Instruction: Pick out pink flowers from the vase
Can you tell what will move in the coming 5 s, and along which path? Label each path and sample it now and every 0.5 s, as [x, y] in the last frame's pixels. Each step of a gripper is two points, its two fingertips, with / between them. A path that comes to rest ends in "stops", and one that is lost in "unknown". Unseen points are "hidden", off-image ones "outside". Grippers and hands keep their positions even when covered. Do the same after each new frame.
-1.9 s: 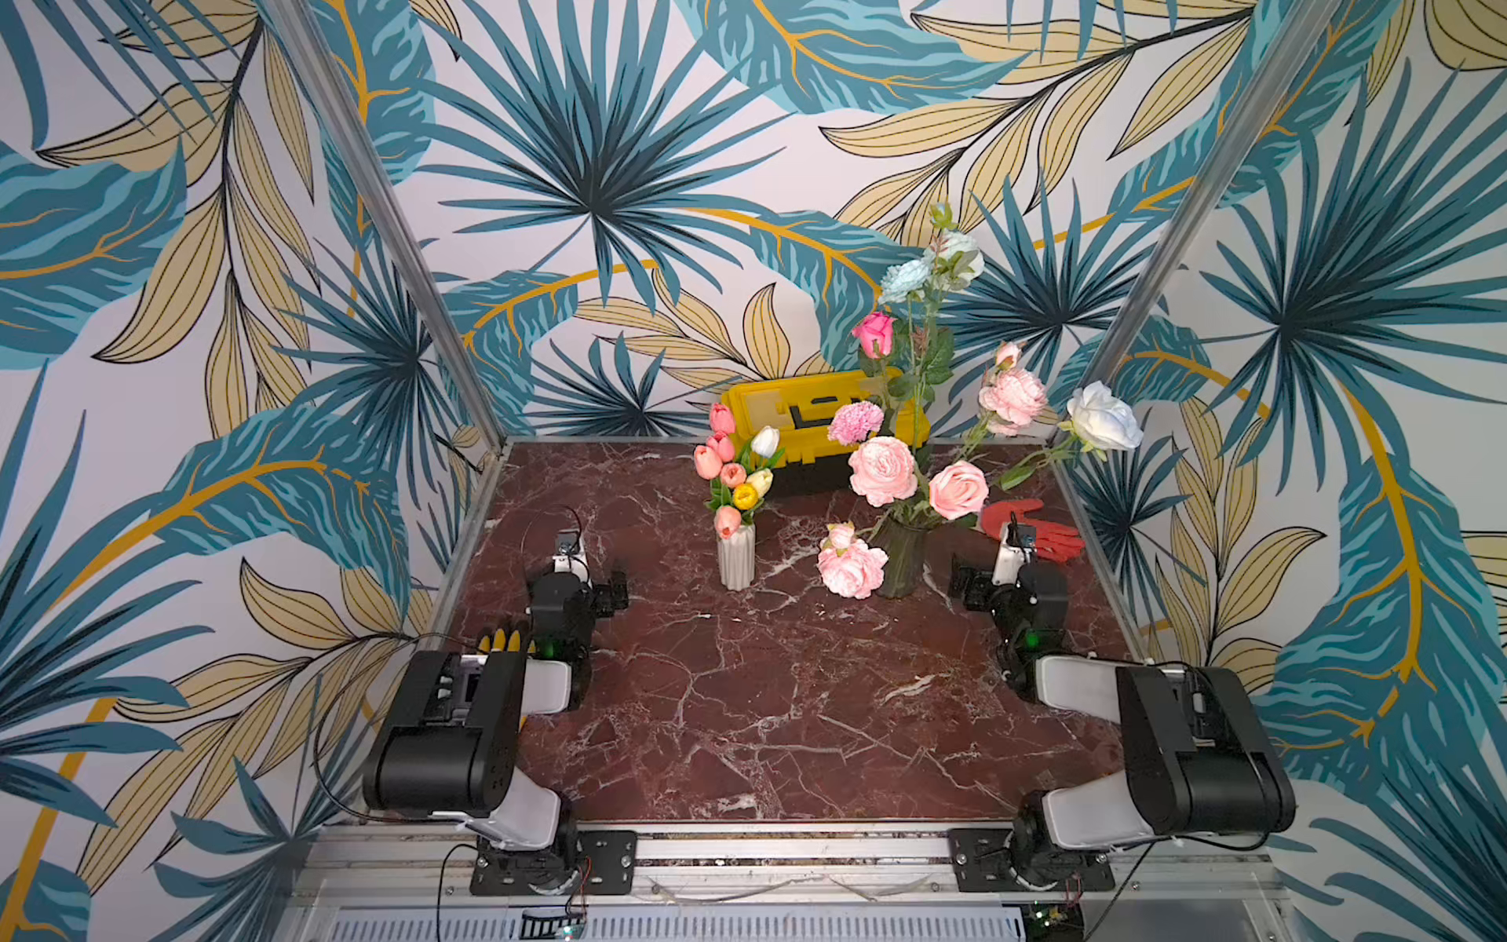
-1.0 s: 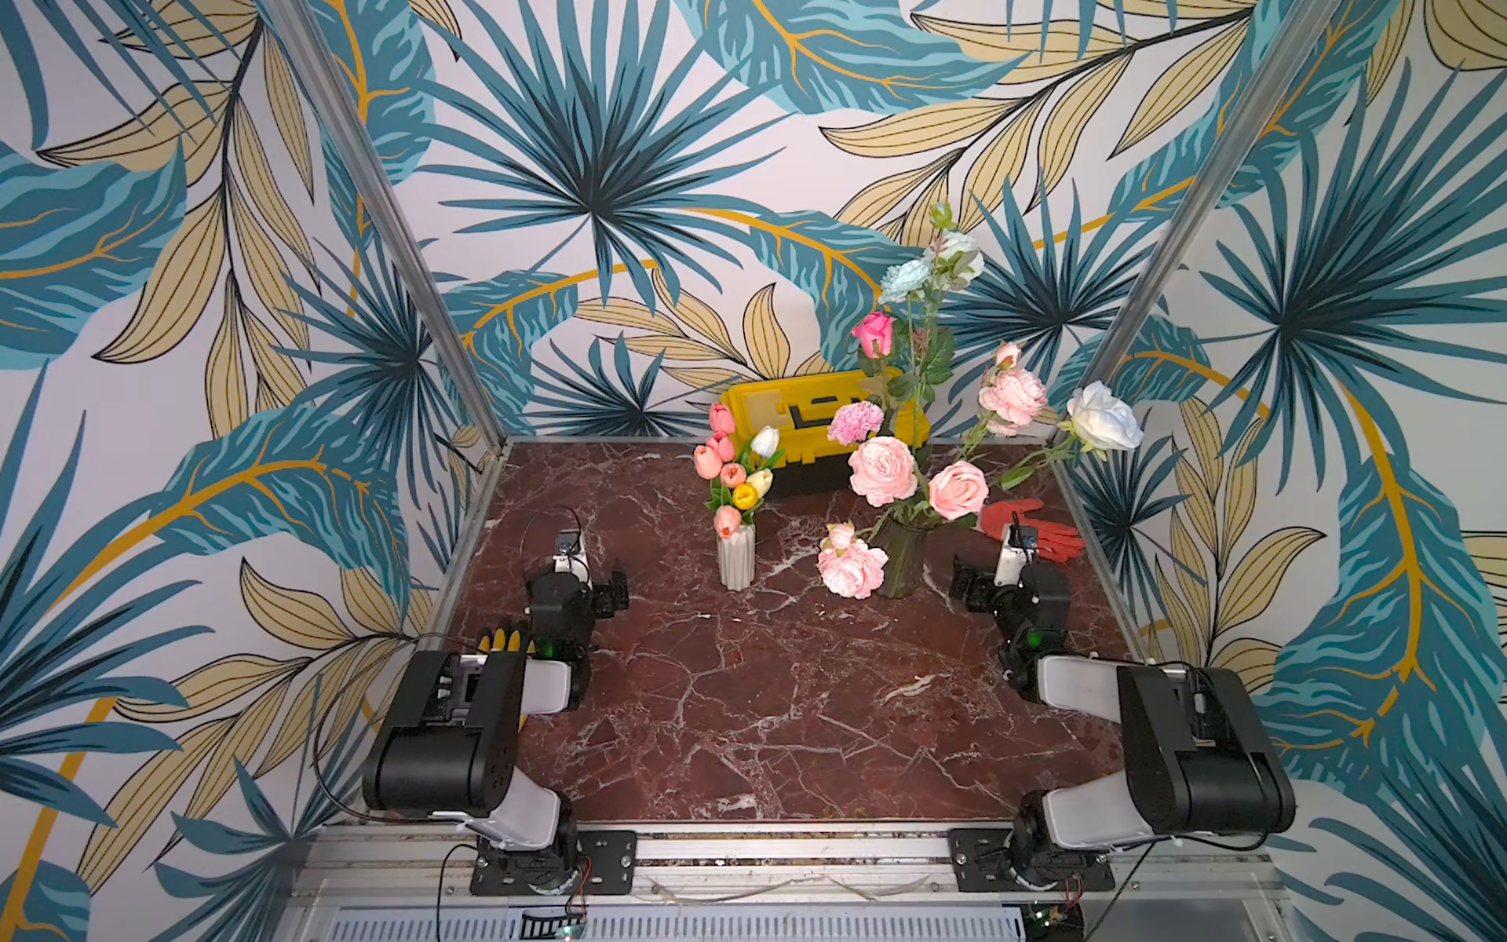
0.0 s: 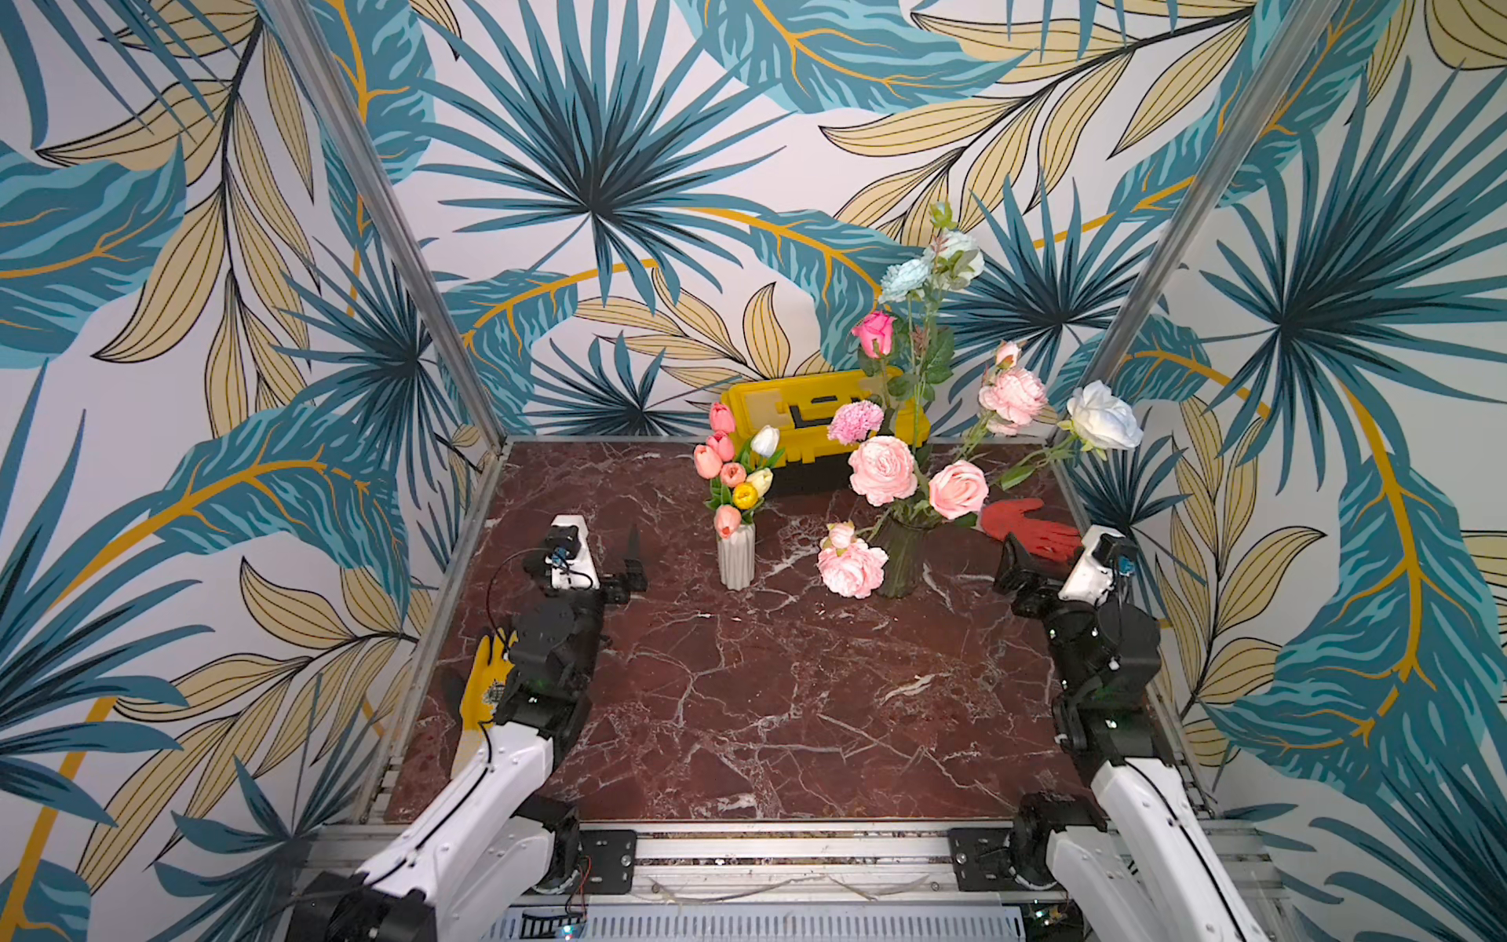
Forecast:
pale pink rose: [944, 504] [944, 504] [944, 504] [944, 504] [944, 504] [947, 501] [953, 493] [1008, 466] [1071, 436] [1063, 415] [939, 416]
robot's left gripper: [562, 525]/[632, 526] [668, 611]/[725, 630] [635, 644]/[697, 642] [607, 625]/[676, 637] [567, 619]/[639, 629] [545, 620]/[619, 629] [549, 621]/[622, 631] [546, 621]/[619, 632] [611, 621]/[677, 649] [677, 599]/[725, 639] [735, 577]/[762, 611]
robot's right gripper: [1009, 537]/[1072, 550] [929, 614]/[979, 600] [936, 569]/[994, 555] [923, 600]/[981, 563] [909, 542]/[959, 520] [919, 513]/[938, 506] [930, 506]/[932, 506] [947, 479]/[949, 478] [1002, 459]/[1004, 458] [971, 493]/[972, 492] [865, 515]/[866, 514]

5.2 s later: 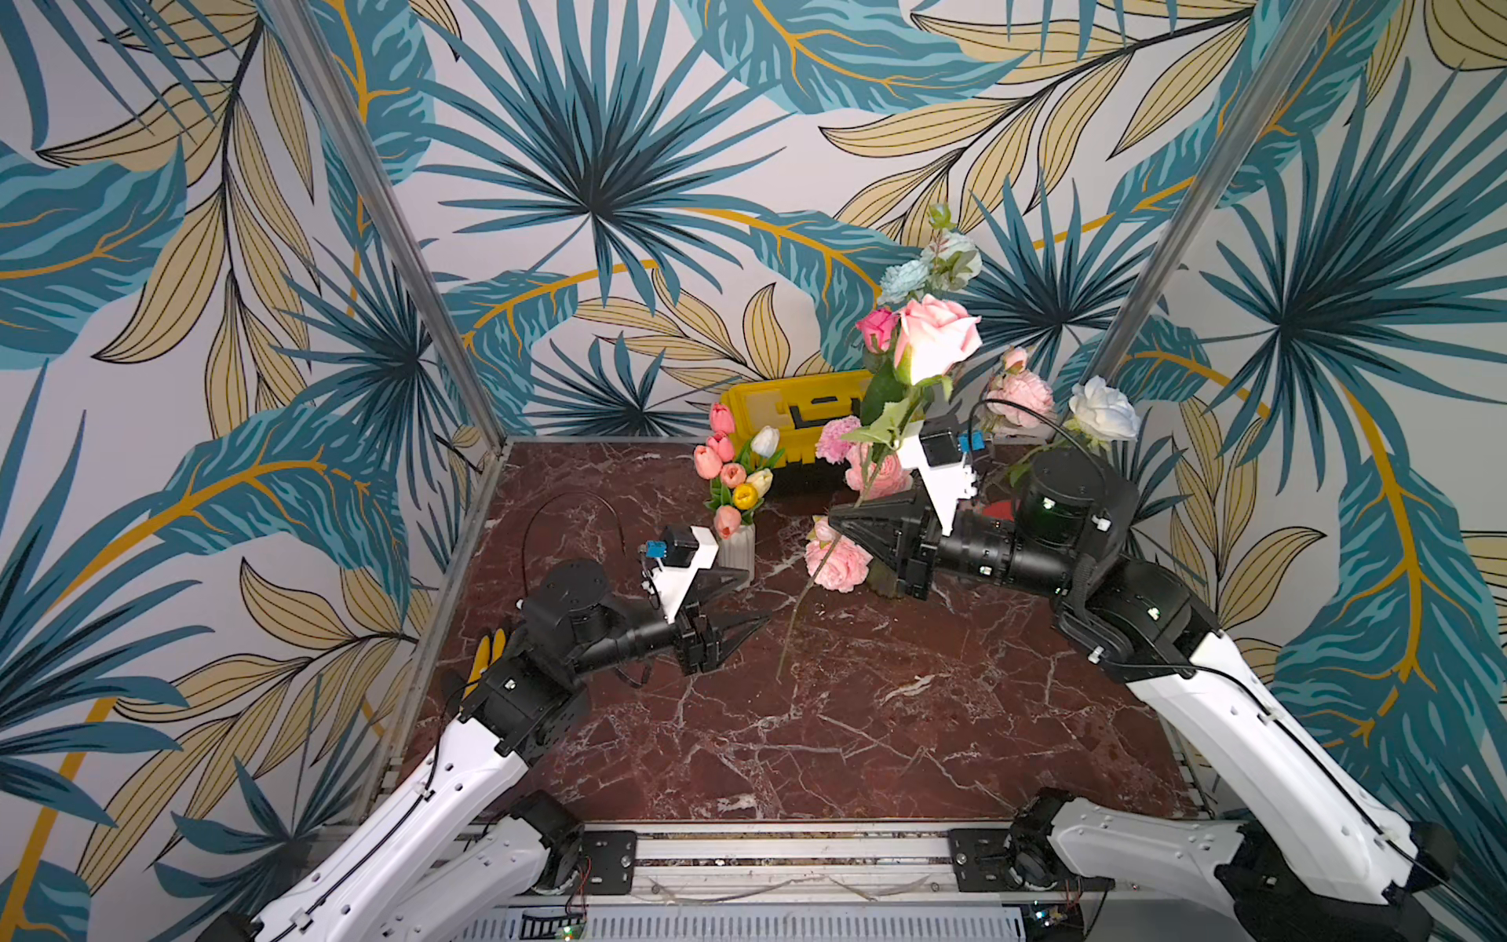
pale pink rose: [897, 417] [811, 415] [730, 397] [630, 366] [616, 409] [662, 463] [682, 508] stops
robot's left gripper: [748, 576]/[769, 613] [762, 584]/[767, 593] [752, 572]/[753, 574] [669, 534]/[671, 535] [641, 559]/[643, 558] [663, 561]/[664, 561] [684, 591]/[686, 591] [675, 585]/[678, 585] [647, 584]/[668, 581] [626, 582]/[655, 575] [657, 616]/[683, 615]
robot's right gripper: [831, 515]/[832, 514] [752, 519]/[753, 517] [735, 525]/[747, 504] [767, 480]/[792, 450] [852, 434]/[890, 408] [950, 477]/[998, 461] [943, 502]/[991, 486] [953, 505]/[1001, 488] [970, 513]/[1019, 497] [960, 513]/[1006, 506] [887, 570]/[921, 544]

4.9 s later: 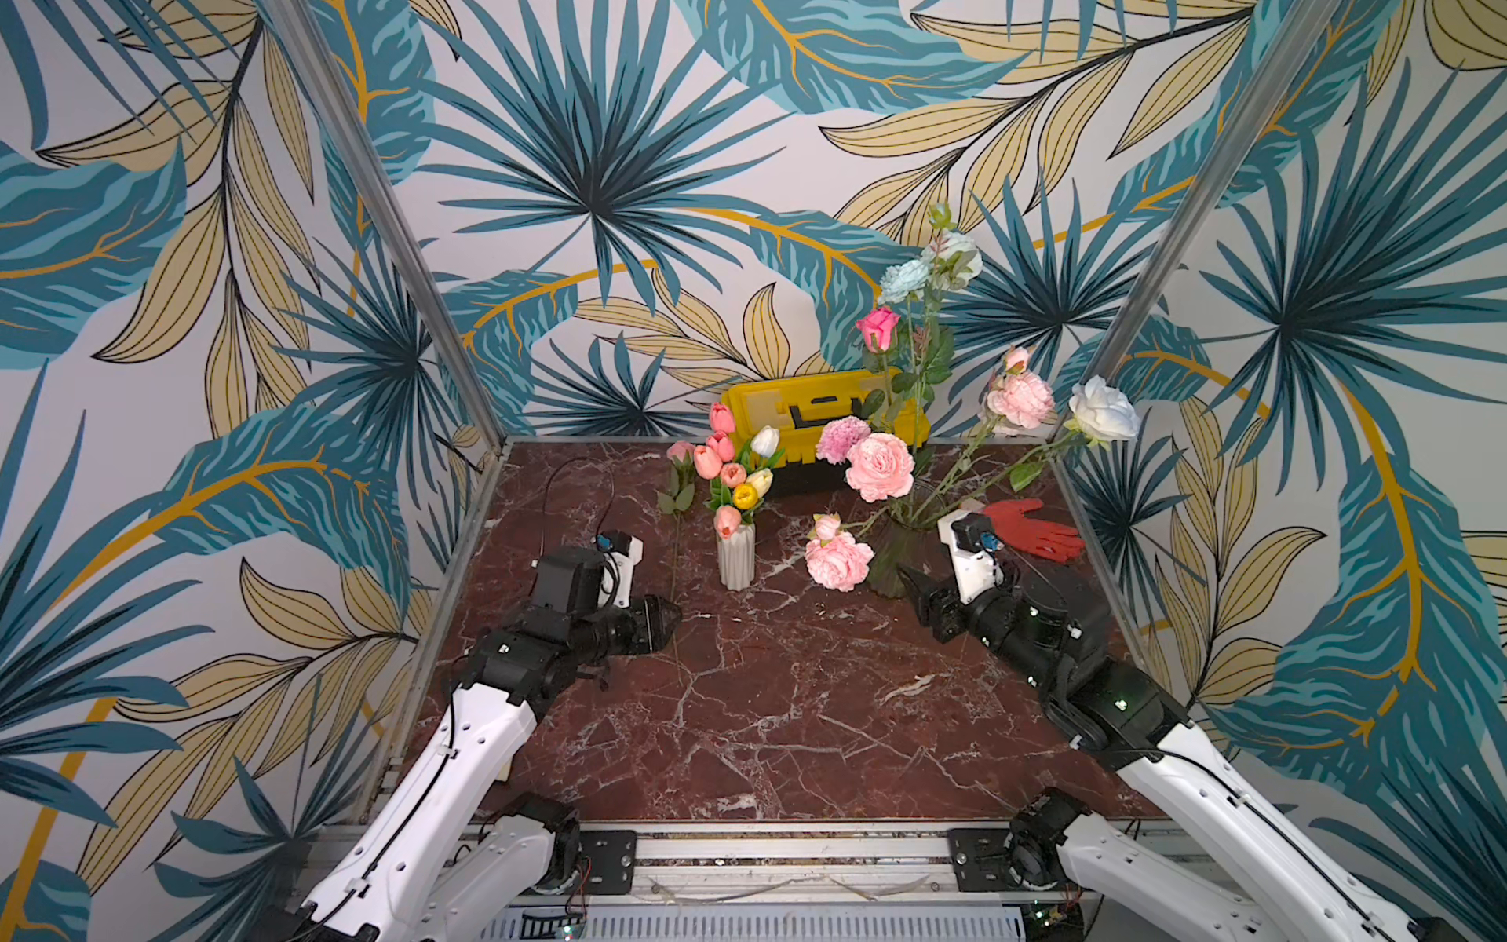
pink peony stem with two blooms: [864, 513] [864, 513] [866, 509] [869, 502] [885, 497] [923, 469] [980, 440] [1020, 429] [1032, 427] [1007, 394] [878, 333]
robot's left gripper: [656, 615]/[682, 614] [660, 628]/[687, 628] [658, 626]/[685, 627] [658, 626]/[685, 627] [657, 626]/[685, 628] [679, 620]/[704, 630] [745, 568]/[773, 590] [807, 492]/[835, 522] [893, 482]/[895, 487] [894, 485]/[894, 487] [835, 462]/[836, 464]
robot's right gripper: [898, 564]/[934, 544] [865, 551]/[894, 518] [866, 512]/[883, 495] [876, 494]/[877, 492] [884, 489]/[885, 488] [910, 464]/[912, 462] [939, 428]/[941, 426] [962, 417]/[964, 415] [952, 429]/[953, 428] [939, 444]/[959, 418] [913, 486]/[933, 457]

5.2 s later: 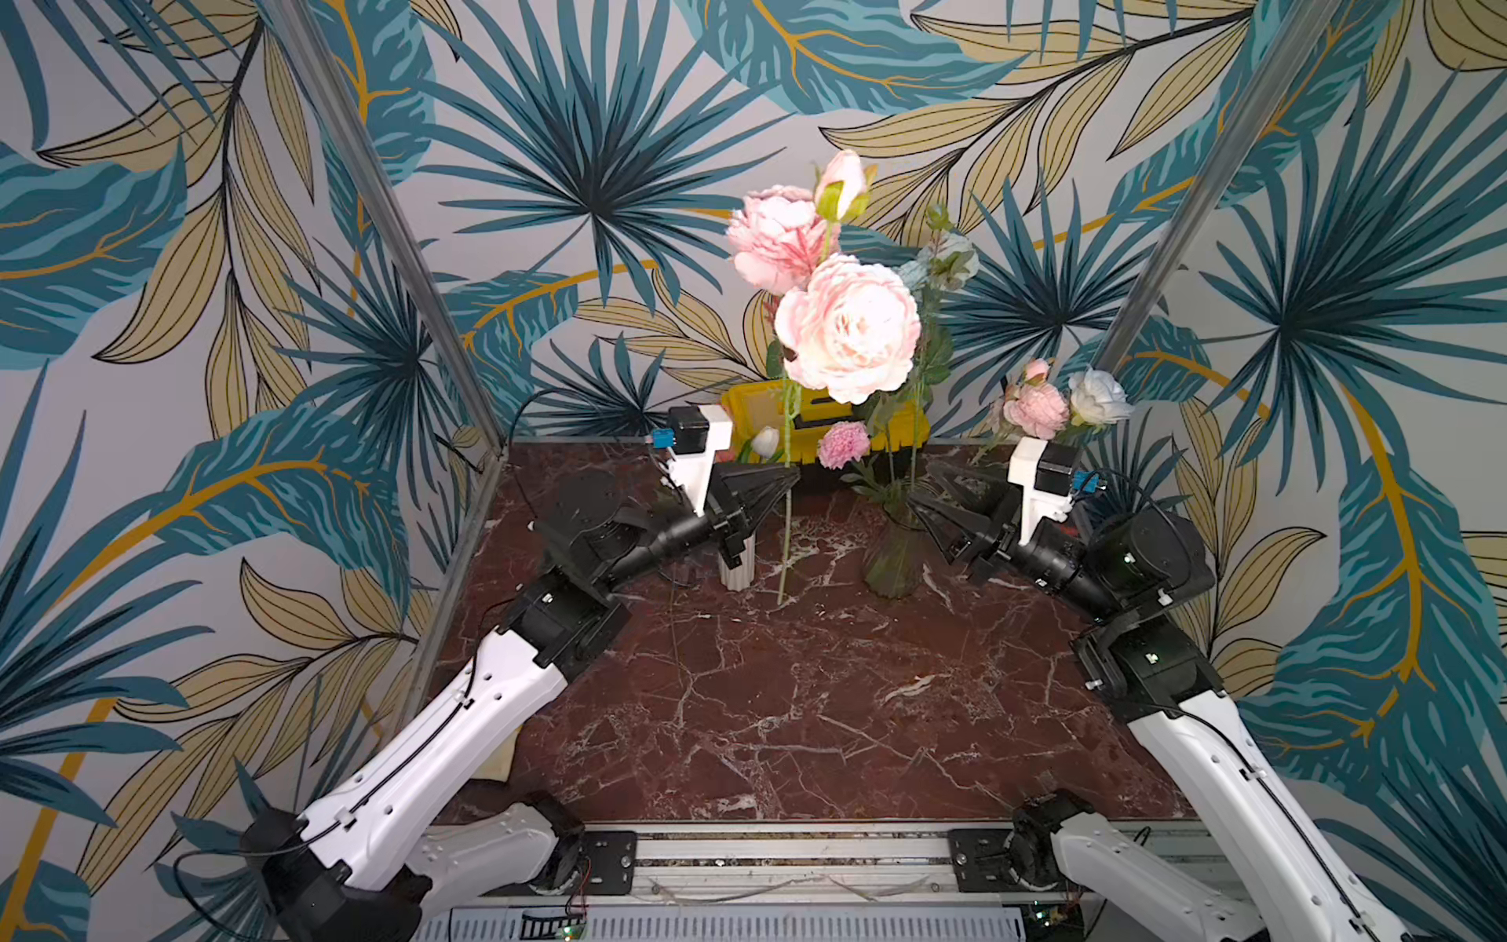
pink peony stem with two blooms: [817, 306] [628, 288] [617, 377] [645, 473] [663, 499] stops
robot's left gripper: [793, 466]/[795, 468] [640, 448]/[642, 449] [603, 499]/[605, 498] [633, 563]/[635, 563] [651, 583]/[652, 583] [656, 575]/[657, 575] [648, 576]/[662, 573] [620, 533]/[642, 526] [625, 577]/[650, 570] [623, 607]/[652, 602] [598, 620]/[631, 615]
robot's right gripper: [908, 493]/[927, 465] [898, 495]/[916, 473] [910, 480]/[932, 470] [910, 498]/[932, 494] [905, 511]/[927, 507] [902, 513]/[924, 510] [906, 520]/[931, 517] [953, 488]/[993, 484] [915, 487]/[947, 468] [884, 472]/[906, 461] [886, 460]/[905, 452]

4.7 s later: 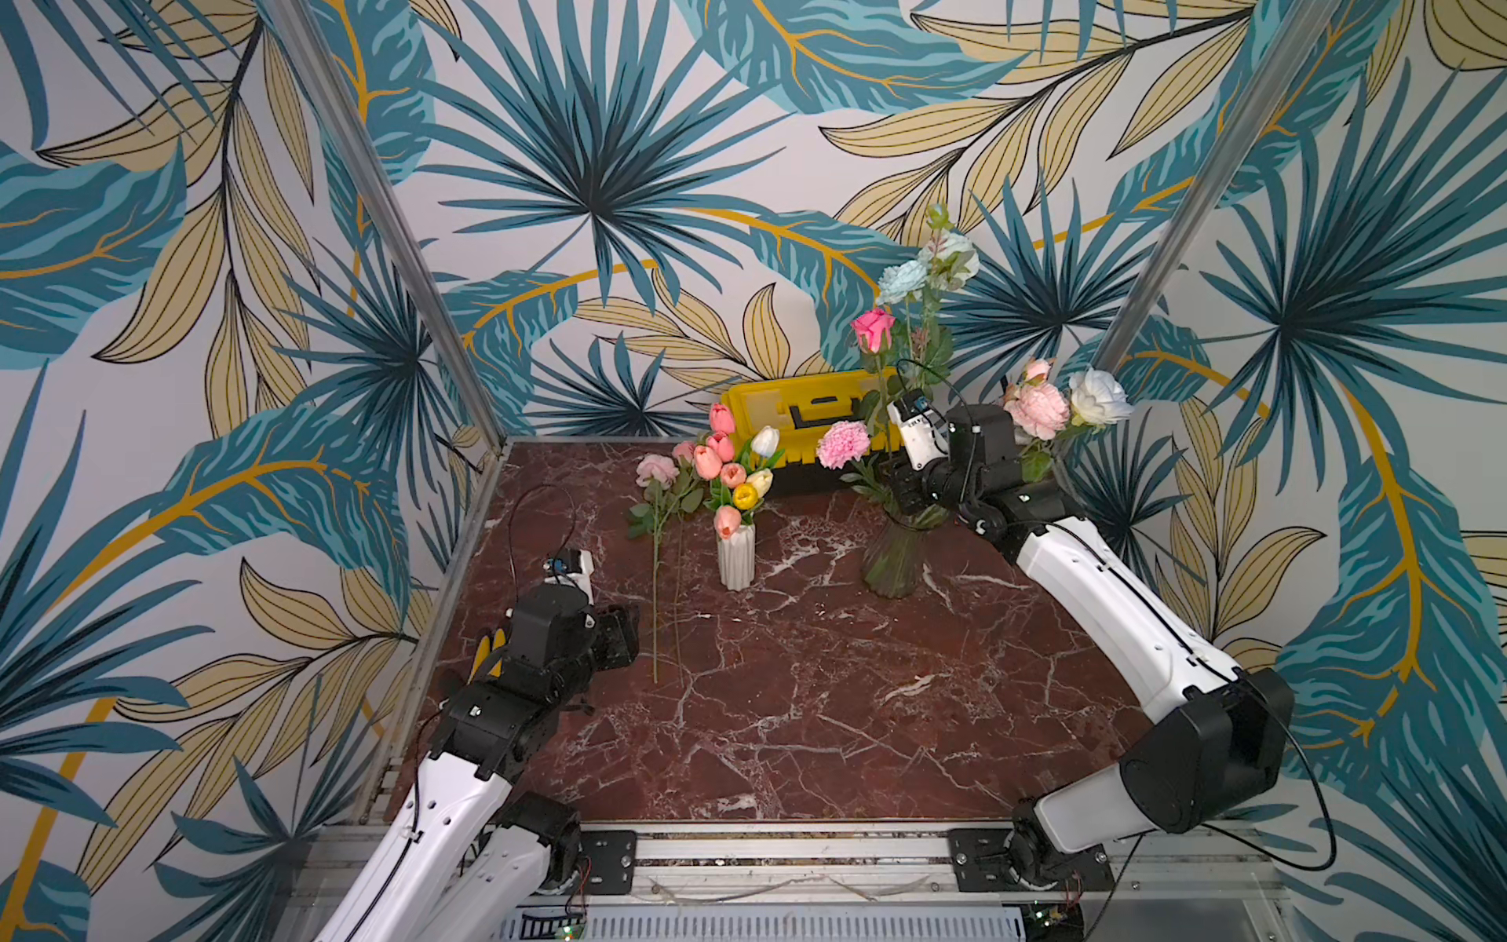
hot pink rose: [883, 396] [886, 394] [888, 388] [913, 351] [950, 306] [968, 271] [938, 281] [857, 373] [825, 421] [817, 415] [798, 409]
pink carnation: [857, 466] [857, 466] [860, 468] [892, 495] [929, 516] stops
robot's left gripper: [605, 615]/[638, 610] [598, 620]/[631, 615] [599, 621]/[632, 616] [598, 621]/[632, 616] [597, 620]/[631, 616] [596, 617]/[631, 613] [599, 617]/[634, 614] [657, 597]/[688, 606] [752, 561]/[772, 587] [788, 556]/[797, 570] [794, 561]/[795, 562]
robot's right gripper: [882, 467]/[903, 458] [883, 463]/[898, 457] [886, 456]/[888, 455] [910, 421]/[912, 421] [943, 393]/[945, 392] [946, 371]/[948, 370] [921, 341]/[923, 340] [816, 464]/[817, 463] [791, 507]/[792, 506] stops

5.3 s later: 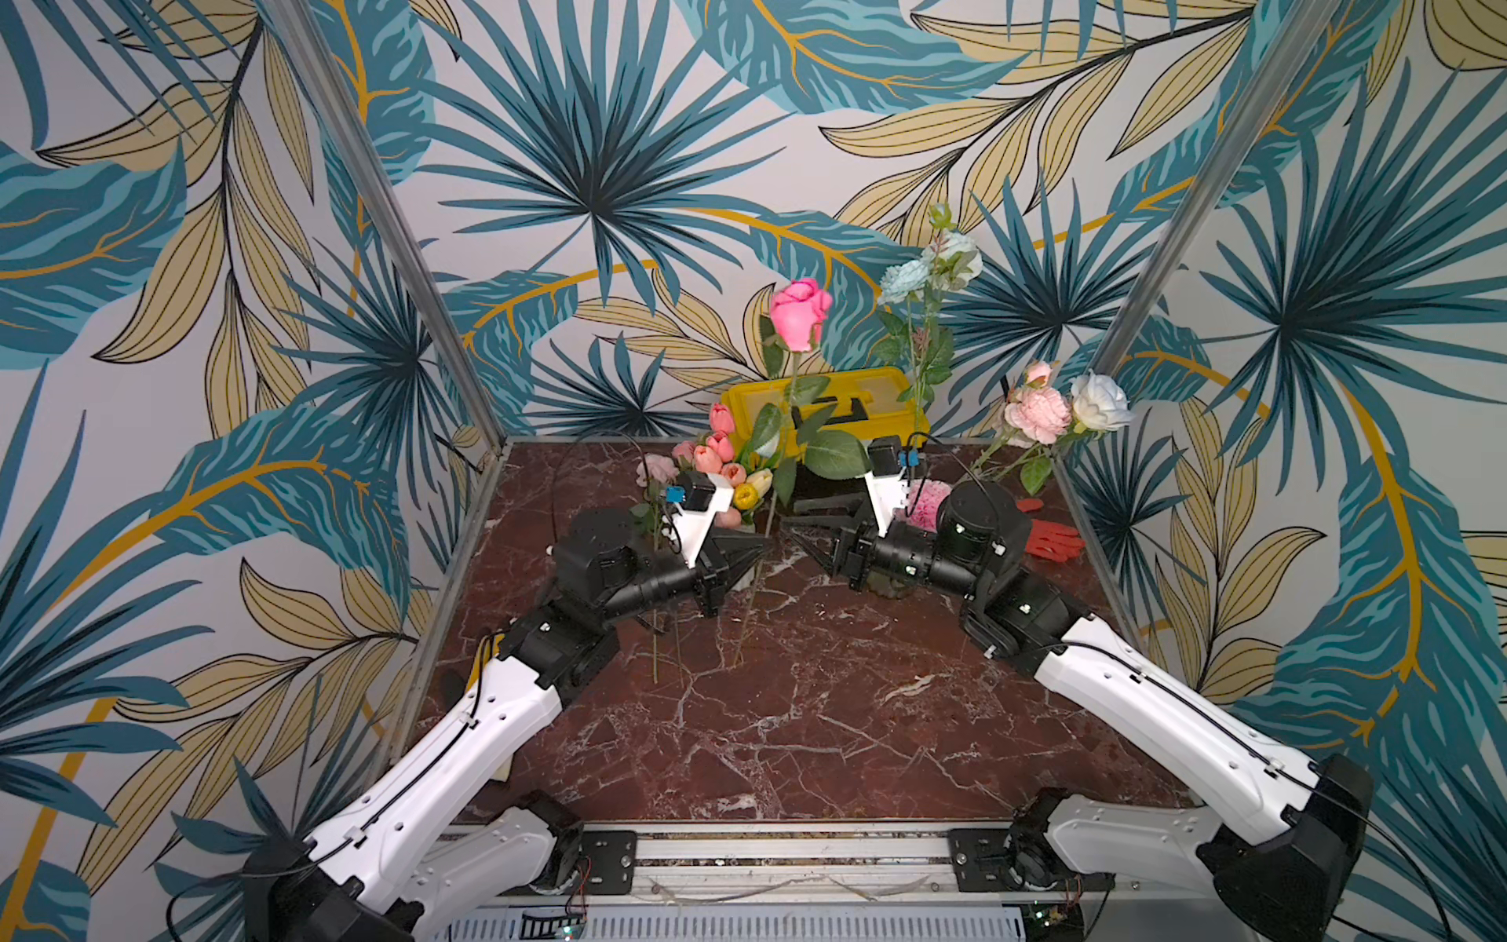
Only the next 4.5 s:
hot pink rose: [787, 405] [692, 404] [659, 464] [681, 483] [680, 497] stops
robot's left gripper: [770, 540]/[771, 542] [651, 500]/[653, 501] [662, 555]/[663, 555] [675, 555]/[676, 555] [670, 569]/[679, 568] [660, 523]/[677, 522] [652, 566]/[674, 568] [658, 570]/[686, 576] stops
robot's right gripper: [782, 522]/[795, 507] [817, 529]/[835, 508] [850, 530]/[872, 511] [873, 542]/[896, 523] [888, 557]/[912, 537] [940, 488]/[973, 471] [952, 476]/[984, 476] [955, 470]/[991, 484] [972, 441]/[1007, 457] [976, 420]/[1005, 432]

